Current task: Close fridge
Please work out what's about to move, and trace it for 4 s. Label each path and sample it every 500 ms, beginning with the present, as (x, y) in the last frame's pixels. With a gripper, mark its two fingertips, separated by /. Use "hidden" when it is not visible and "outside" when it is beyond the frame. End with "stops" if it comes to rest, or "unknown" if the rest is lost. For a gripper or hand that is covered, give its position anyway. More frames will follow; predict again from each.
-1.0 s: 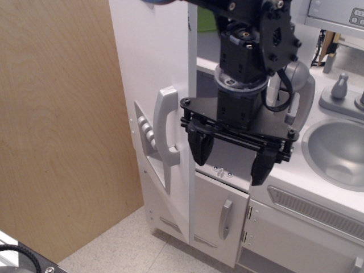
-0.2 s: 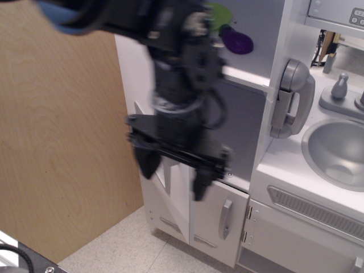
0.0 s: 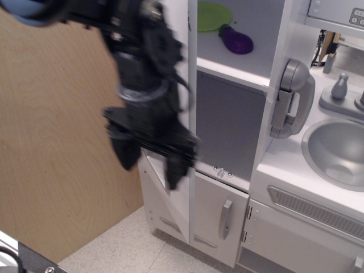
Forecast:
white upper fridge door: (159, 100) (159, 100) (159, 100) (173, 95) (187, 91) (195, 87) (198, 84) stops
black robot gripper: (127, 169)/(172, 189) (89, 133)/(130, 145) (96, 101)/(139, 106) (125, 87)/(167, 92) (153, 74)/(195, 77) (168, 64)/(209, 65) (172, 55)/(214, 55) (159, 60)/(203, 61) (146, 64)/(191, 68)

